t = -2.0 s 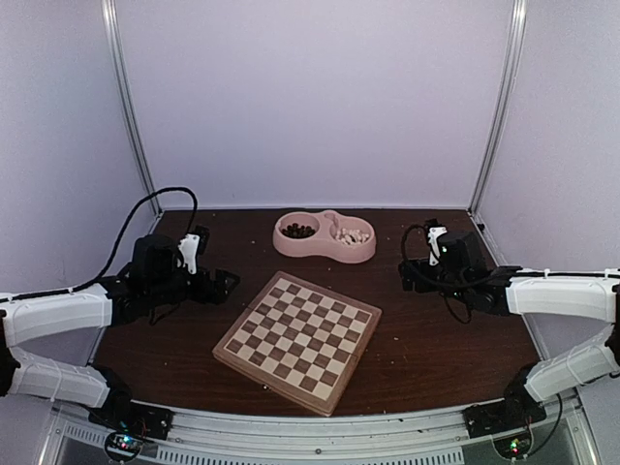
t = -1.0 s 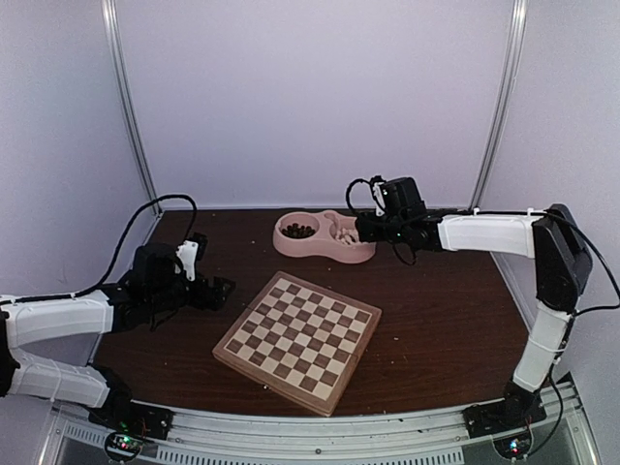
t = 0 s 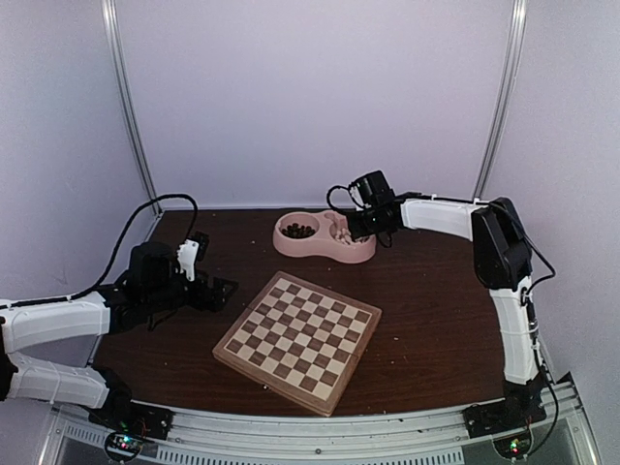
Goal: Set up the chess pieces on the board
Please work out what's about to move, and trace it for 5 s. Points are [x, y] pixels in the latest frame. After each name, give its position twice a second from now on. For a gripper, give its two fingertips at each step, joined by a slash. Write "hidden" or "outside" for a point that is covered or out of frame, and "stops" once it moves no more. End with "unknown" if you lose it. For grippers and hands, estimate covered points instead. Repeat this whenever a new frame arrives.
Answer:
pink double bowl: [325, 236] [325, 236] [325, 236] [325, 236] [325, 236] [331, 239] [353, 251] [375, 267] [380, 274] stops
white chess piece: [351, 236] hidden hidden [351, 236] [351, 237] [352, 237] hidden hidden [398, 287] hidden hidden
tall white chess piece: hidden hidden hidden hidden [356, 237] hidden hidden hidden [403, 287] hidden hidden
robot's left gripper: [209, 275]/[237, 286] [213, 278]/[241, 289] [215, 280]/[242, 291] [216, 280]/[242, 292] [215, 280]/[242, 291] [216, 282]/[243, 293] [217, 282]/[244, 294] [219, 285]/[245, 296] [222, 281]/[248, 292] stops
robot's right gripper: [352, 228]/[366, 224] [356, 235]/[369, 232] [352, 235]/[361, 234] [361, 236]/[364, 235] [361, 229]/[372, 227] [358, 238]/[368, 236] [387, 264]/[397, 261] [402, 290]/[413, 288] [398, 269]/[411, 267] [388, 280]/[402, 274] [396, 278]/[408, 271]

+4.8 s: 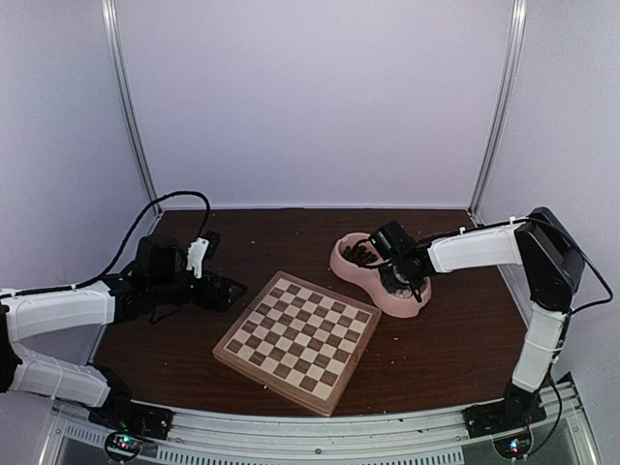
robot's left gripper: [221, 279]/[246, 289] [221, 279]/[247, 290] [221, 278]/[246, 289] [221, 278]/[247, 289] [222, 280]/[246, 292] [215, 291]/[241, 300] [216, 285]/[242, 297] stops
robot's right gripper: [393, 276]/[406, 270] [398, 278]/[406, 274] [403, 265]/[409, 262] [382, 268]/[388, 265] [337, 307]/[342, 302] [315, 326]/[320, 320] [299, 359]/[302, 352] [297, 373]/[300, 366] [292, 378]/[294, 370] stops

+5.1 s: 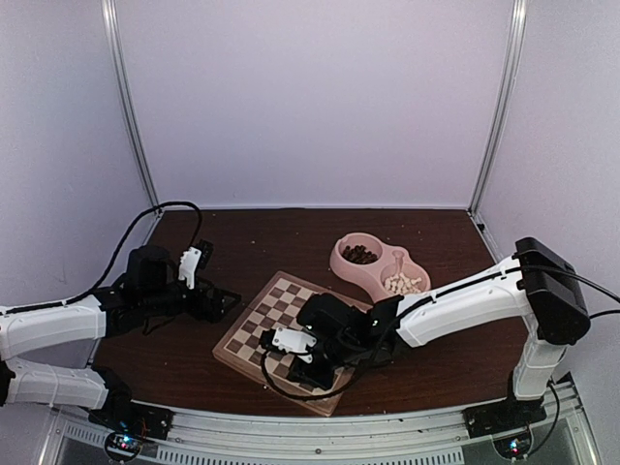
robot's right gripper: [289, 380]/[291, 372] [287, 383]/[291, 369] [304, 362]/[312, 341] [353, 288]/[369, 277] [406, 271]/[421, 270] [403, 280]/[417, 278] [398, 286]/[413, 283] [404, 286]/[413, 285] [408, 279]/[413, 278] [388, 280]/[393, 279] [369, 282]/[374, 279]

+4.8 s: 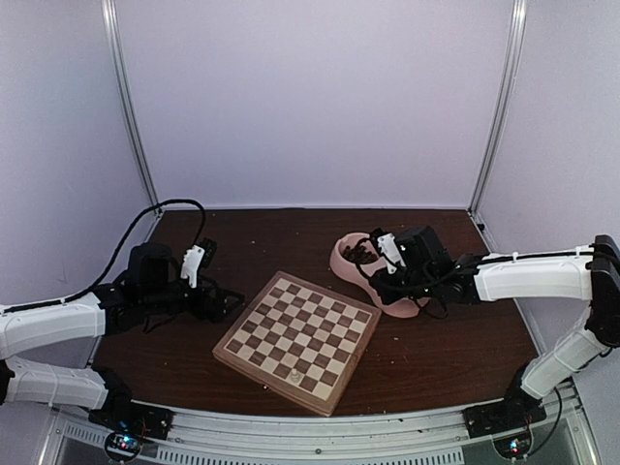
tall white chess piece: hidden hidden [318, 310] [298, 328] [314, 372] [323, 381] [325, 377] [325, 377] [325, 377] [325, 360] [312, 334]
robot's left gripper: [219, 285]/[244, 299] [224, 286]/[247, 301] [244, 293]/[257, 319] [272, 312]/[277, 348] [278, 320]/[280, 351] [271, 309]/[279, 343] [259, 302]/[272, 338] [256, 302]/[270, 339] [257, 302]/[270, 340] [262, 309]/[270, 349] [267, 318]/[271, 359]
robot's right gripper: [371, 281]/[376, 279] [350, 290]/[354, 287] [321, 305]/[324, 302] [303, 324]/[304, 321] [299, 332]/[300, 328] [306, 332]/[311, 326] [321, 372]/[329, 358] [330, 384]/[336, 371] [331, 382]/[334, 375] [332, 370]/[334, 366] [312, 329]/[315, 324]

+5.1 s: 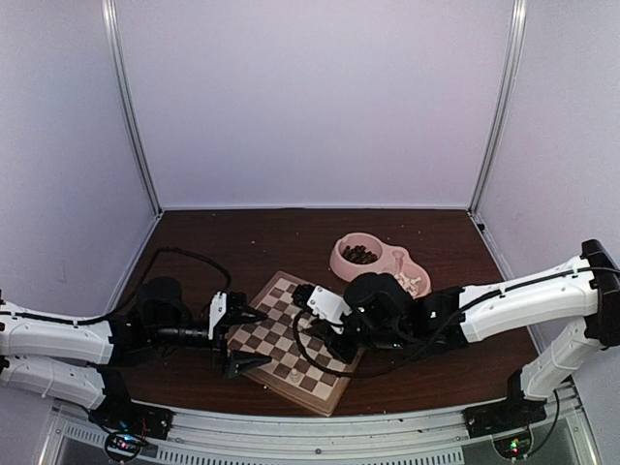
tall white chess piece: [307, 326] hidden [298, 355] [297, 356] [295, 356] [293, 353] [279, 335] [265, 317] hidden hidden hidden
robot's left gripper: [267, 318]/[271, 360] [273, 321]/[274, 360] [281, 332]/[279, 363] [286, 342]/[283, 364] [288, 347]/[286, 363] [289, 352]/[288, 359] [287, 351]/[287, 354] [268, 318]/[269, 322] [242, 311]/[245, 314] [237, 321]/[239, 324] [238, 330]/[240, 332]
robot's right gripper: [310, 332]/[312, 327] [314, 351]/[316, 346] [309, 361]/[310, 356] [307, 364]/[308, 359] [305, 364]/[306, 359] [305, 365]/[305, 359] [305, 361]/[306, 356] [318, 335]/[321, 330] [329, 321]/[332, 316] stops

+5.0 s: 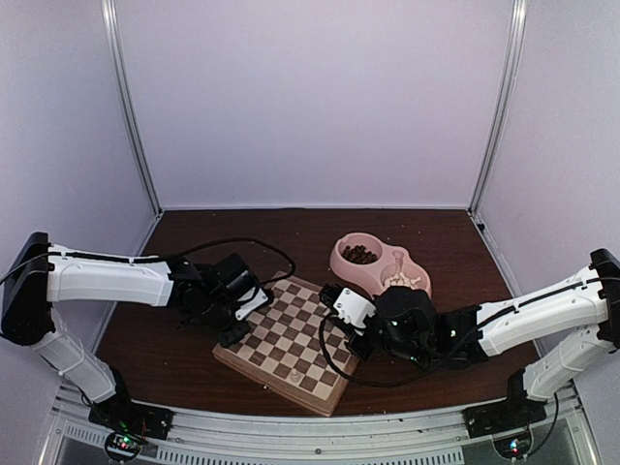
robot's left gripper: [238, 330]/[240, 332] [239, 331]/[241, 334] [238, 329]/[244, 337] [239, 331]/[242, 335] [238, 330]/[240, 333] [235, 329]/[239, 335] [234, 322]/[243, 336] [231, 305]/[243, 322] [228, 299]/[244, 323] [246, 284]/[268, 314] [259, 282]/[278, 310]
robot's right gripper: [329, 319]/[332, 314] [329, 319]/[332, 314] [329, 320]/[332, 315] [329, 320]/[332, 315] [329, 320]/[332, 315] [329, 320]/[332, 315] [329, 320]/[332, 316] [327, 323]/[330, 318] [326, 326]/[329, 321] [316, 339]/[318, 334] [315, 341]/[317, 336]

